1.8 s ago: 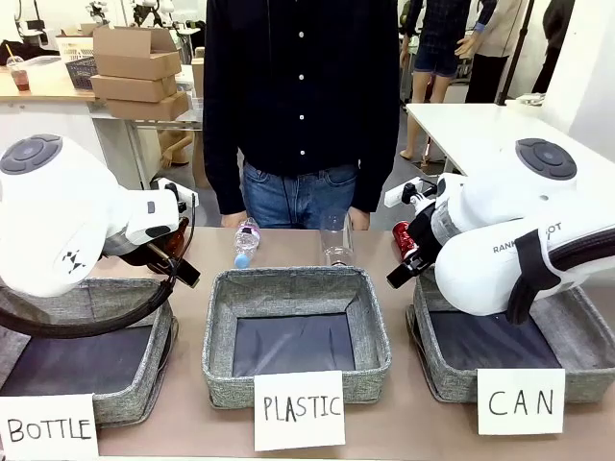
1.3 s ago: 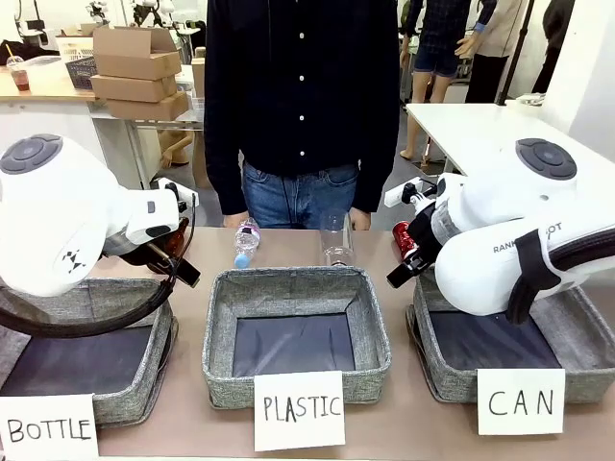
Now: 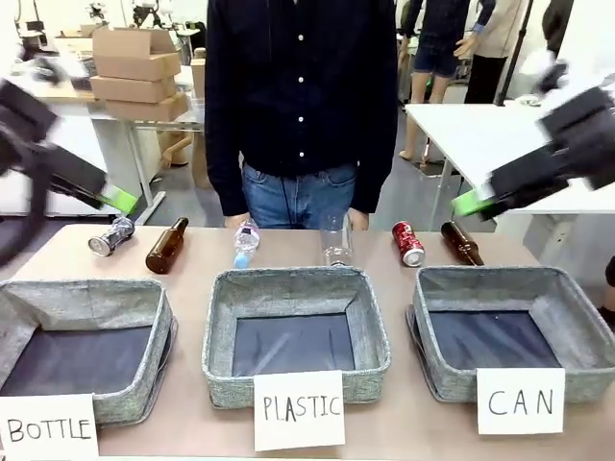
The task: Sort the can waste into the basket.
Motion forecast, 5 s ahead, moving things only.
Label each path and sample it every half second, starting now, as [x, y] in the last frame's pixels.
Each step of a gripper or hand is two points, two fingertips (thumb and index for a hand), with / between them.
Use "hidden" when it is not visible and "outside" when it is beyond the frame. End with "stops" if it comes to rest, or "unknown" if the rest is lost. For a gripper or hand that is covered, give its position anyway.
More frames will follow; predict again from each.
large clear plastic bottle: [336, 240] [336, 240] [336, 240] [323, 229] [300, 29] [303, 40] [278, 248] [287, 333] stops
hand on the left: [246, 229]/[237, 240] [243, 229]/[235, 240] [245, 229]/[236, 240] [243, 229]/[235, 240] [243, 230]/[235, 240] [242, 229]/[234, 240] [238, 225]/[231, 234] [235, 225]/[228, 232] [234, 226]/[227, 236] [230, 229]/[223, 239] [229, 231]/[221, 241]
hand on the right: [349, 228]/[357, 238] [350, 201]/[353, 211] [323, 195]/[358, 218] [307, 212]/[340, 227] [283, 32]/[326, 2] [283, 50]/[328, 5] [282, 229]/[298, 257] [289, 259]/[284, 280] [303, 173]/[302, 186] [324, 203]/[327, 214] [340, 227]/[347, 235]
robot's left gripper: [134, 208]/[109, 201] outside [8, 102]/[27, 156] outside/[3, 148] outside/[11, 144] [84, 122]/[54, 133] [17, 159]/outside [32, 165]/outside [103, 206]/[76, 197] [114, 222]/[89, 215] [123, 237]/[100, 230]
robot's right gripper: [476, 214]/[455, 208] [608, 183]/outside outside outside stops

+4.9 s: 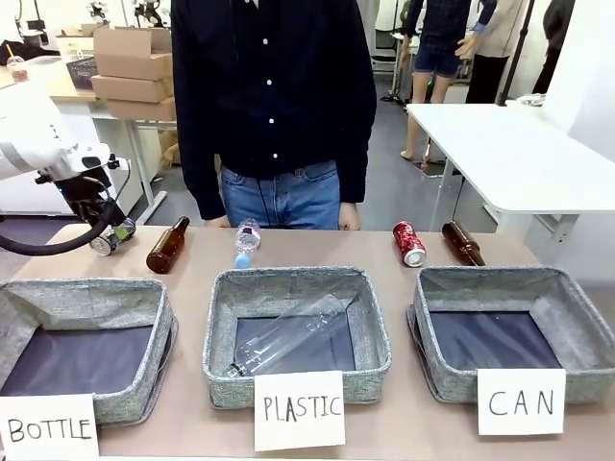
small water bottle with blue cap: [246, 242] [246, 242] [246, 242] [249, 240] [259, 43] [255, 100] [240, 286] [242, 334] [245, 339] stops
black Pepsi can: [111, 236] [113, 236] [113, 236] [113, 236] [90, 217] [19, 168] hidden hidden hidden [213, 212] [416, 249]
hand on the left: [228, 231]/[220, 241] [234, 231]/[227, 241] [252, 202]/[237, 209] [266, 233]/[234, 242] [279, 52]/[251, 43] [279, 102]/[249, 109] [271, 266]/[242, 283] [267, 217]/[251, 233] [250, 202]/[242, 215] [233, 230]/[225, 241] [231, 231]/[223, 242]
hand on the right: [341, 228]/[348, 235] [336, 227]/[343, 235] [339, 227]/[346, 236] [339, 228]/[346, 236] [340, 228]/[348, 237] [346, 228]/[353, 237] [352, 227]/[360, 232] [350, 227]/[357, 233] [338, 227]/[345, 235] [329, 227]/[336, 236] outside
robot's left gripper: [121, 237]/[99, 230] [124, 241]/[102, 235] [116, 244]/[111, 243] [117, 245]/[107, 242] [104, 226]/[94, 224] [22, 181]/[15, 182] outside outside outside [222, 231]/[233, 214] [430, 272]/[435, 253]

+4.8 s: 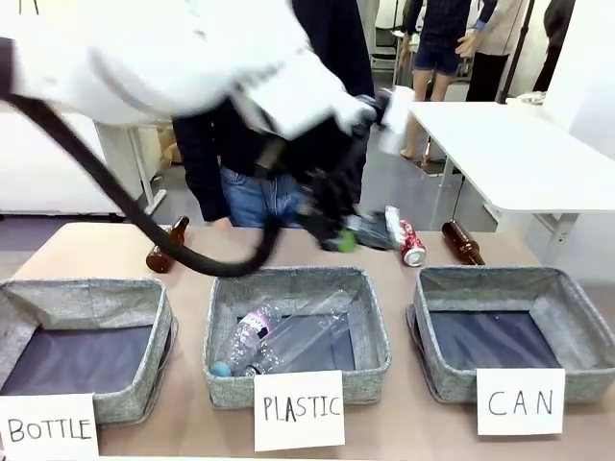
black Pepsi can: [359, 230] [502, 276] [509, 286] [515, 289] [506, 305] [490, 328] stops
brown glass bottle: [463, 245] hidden hidden hidden hidden [294, 45] hidden [290, 37] [291, 36] [292, 34] [262, 42]
hand on the left: [231, 231]/[223, 243] [231, 230]/[223, 241] [243, 230]/[236, 241] [248, 231]/[240, 242] [247, 231]/[239, 242] [244, 230]/[235, 241] [243, 230]/[234, 241] [243, 230]/[234, 241] [247, 229]/[238, 239] [258, 187]/[252, 195] [262, 36]/[269, 53]
hand on the right: outside outside outside outside outside [304, 43]/[291, 64] outside [298, 34]/[284, 53] [300, 34]/[286, 53] [302, 31]/[288, 51] [312, 63]/[301, 80]
robot's left gripper: [355, 250]/[363, 232] [494, 293]/[498, 272] [496, 307]/[500, 287] [520, 311]/[519, 291] [512, 314]/[509, 282] [506, 321]/[503, 273] [465, 300]/[465, 254] [311, 178]/[313, 146] [47, 158]/[49, 151] outside outside

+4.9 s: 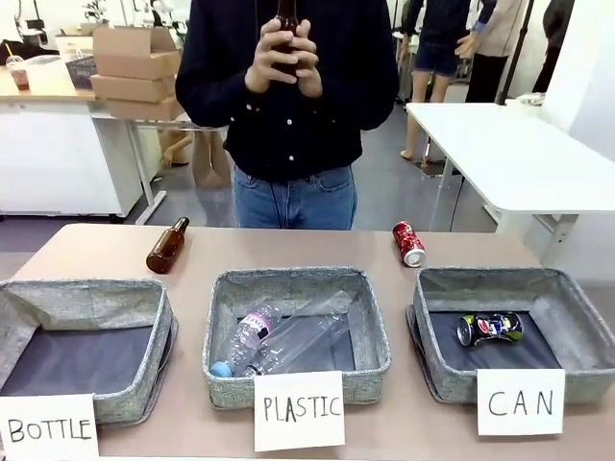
brown glass bottle: [286, 31] [165, 88] [79, 350] [93, 355] stops
brown glass bottle: [167, 246] [167, 246] [167, 246] [167, 246] [167, 246] [167, 246] [167, 246] [175, 239] [216, 168] [263, 6] [253, 10]
hand on the left: [279, 22]/[292, 36] [195, 94]/[176, 123] [103, 345]/[49, 350] [180, 178]/[163, 199] [227, 212]/[219, 225] [233, 229]/[225, 239] [220, 227]/[208, 235] [188, 220]/[155, 219] [226, 169]/[199, 172] [254, 0]/[259, 1] [243, 0]/[258, 7]
hand on the right: [306, 22]/[289, 42] [338, 228]/[347, 233] [340, 226]/[347, 228] [337, 226]/[345, 232] [331, 227]/[339, 235] [331, 227]/[338, 235] [333, 226]/[341, 235] [340, 226]/[347, 235] stops
robot's right gripper: outside outside outside outside [535, 205]/[495, 188] [518, 210]/[475, 201] [451, 210]/[414, 211] [426, 230]/[392, 231] [426, 249]/[392, 249] [411, 255]/[403, 255] [415, 254]/[399, 255]

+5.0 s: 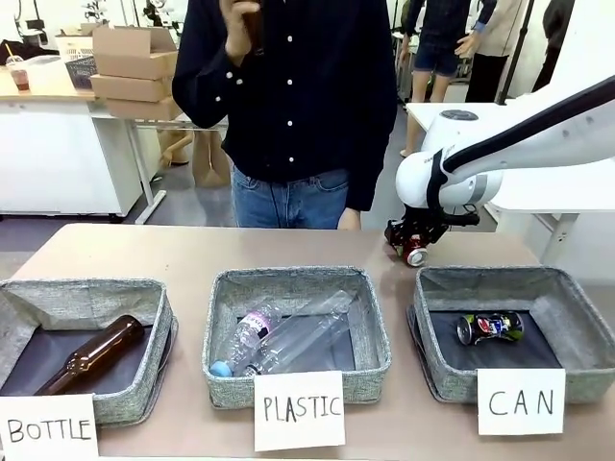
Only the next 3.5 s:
black Pepsi can: [490, 327] [490, 327] [490, 327] [490, 327] [490, 327] [482, 322] stops
red soda can: [410, 244] [427, 226] [524, 243] [566, 262] [555, 274] [520, 320] [510, 333] [507, 337]
brown glass bottle: [253, 10] [81, 285] [54, 355] stops
hand on the left: [243, 0]/[258, 7] [84, 283]/[49, 279] [55, 332]/[4, 339] [216, 247]/[197, 253] [237, 227]/[228, 235] [229, 226]/[221, 236] [232, 226]/[225, 237] [238, 227]/[230, 237]
robot's right gripper: [415, 254]/[399, 255] [425, 242]/[408, 242] [539, 255]/[517, 253] [586, 283]/[564, 280] [570, 289]/[548, 286] [550, 298]/[518, 292] [555, 290]/[513, 278] [521, 258]/[503, 225]

